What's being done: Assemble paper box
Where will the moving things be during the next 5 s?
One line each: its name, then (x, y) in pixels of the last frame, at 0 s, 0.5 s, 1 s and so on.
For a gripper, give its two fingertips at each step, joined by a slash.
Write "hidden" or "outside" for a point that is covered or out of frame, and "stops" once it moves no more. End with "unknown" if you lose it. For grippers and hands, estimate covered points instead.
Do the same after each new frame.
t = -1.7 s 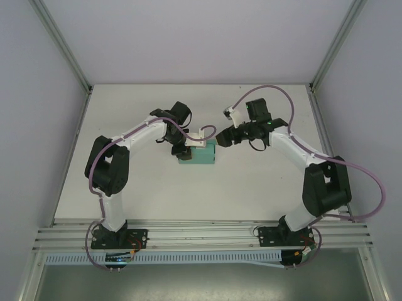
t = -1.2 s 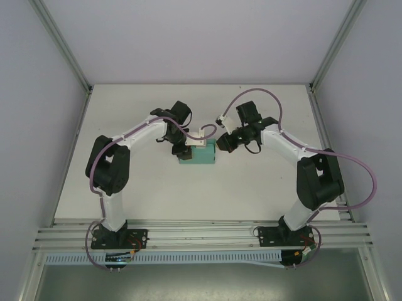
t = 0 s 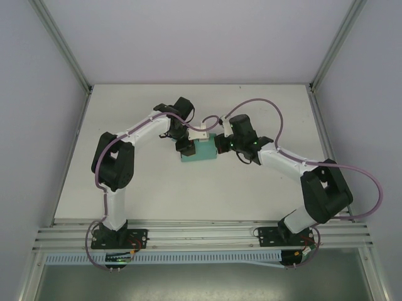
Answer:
robot's left gripper: (193, 144)/(194, 151) (192, 141)/(195, 151) (188, 130)/(197, 144) (162, 137)/(174, 142) (166, 135)/(175, 142) (169, 137)/(175, 142) (167, 136)/(172, 141) (171, 139)/(171, 139) (174, 138)/(174, 138) stops

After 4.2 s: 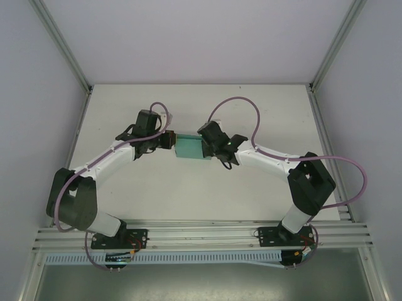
robot's left gripper: (175, 137)/(175, 137) (175, 137)/(175, 137) (176, 141)/(176, 141) (176, 142)/(176, 142) (180, 142)/(180, 142) (180, 143)/(181, 143) (171, 140)/(185, 141) (169, 137)/(182, 136) (175, 142)/(182, 141) (178, 142)/(179, 141) (174, 139)/(181, 138)
robot's right gripper: (209, 143)/(209, 143) (210, 143)/(210, 143) (210, 142)/(210, 142) (208, 144)/(217, 142) (207, 132)/(220, 130) (213, 138)/(225, 138) (210, 137)/(221, 139) (210, 137)/(220, 138) (209, 138)/(218, 138) (211, 138)/(211, 138) (208, 133)/(210, 132)

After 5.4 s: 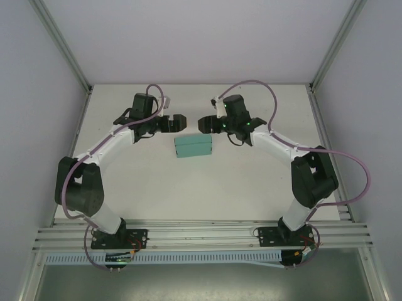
teal paper box: (193, 145) (193, 145) (193, 144) (196, 143) (201, 142) (203, 143) (203, 144) (204, 144) stops
robot's left gripper: (167, 122)/(185, 121) (146, 130)/(167, 129) (141, 140)/(162, 138) (136, 139)/(158, 137) (136, 140)/(158, 138) (139, 141)/(160, 140) (174, 152)/(189, 155) (188, 153)/(201, 156) (191, 150)/(203, 153) (192, 149)/(203, 151) (191, 149)/(205, 151)
robot's right gripper: (198, 122)/(211, 119) (191, 145)/(193, 125) (193, 147)/(191, 138) (198, 138)/(198, 130) (201, 140)/(203, 131) (202, 162)/(203, 141) (205, 126)/(218, 110) (199, 131)/(209, 122) (195, 135)/(201, 128) stops

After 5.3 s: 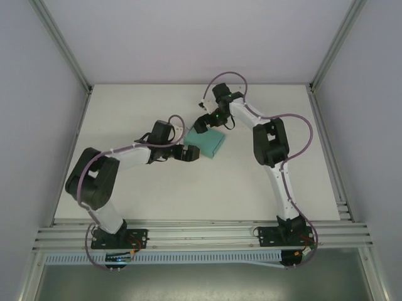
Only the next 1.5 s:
teal paper box: (205, 141) (207, 132) stops
robot's left gripper: (184, 149)/(199, 152) (129, 128)/(151, 124) (107, 140)/(129, 135) (110, 135)/(132, 132)
robot's right gripper: (196, 129)/(209, 122) (232, 115)/(252, 110) (260, 131)/(282, 130) (270, 140)/(292, 142)

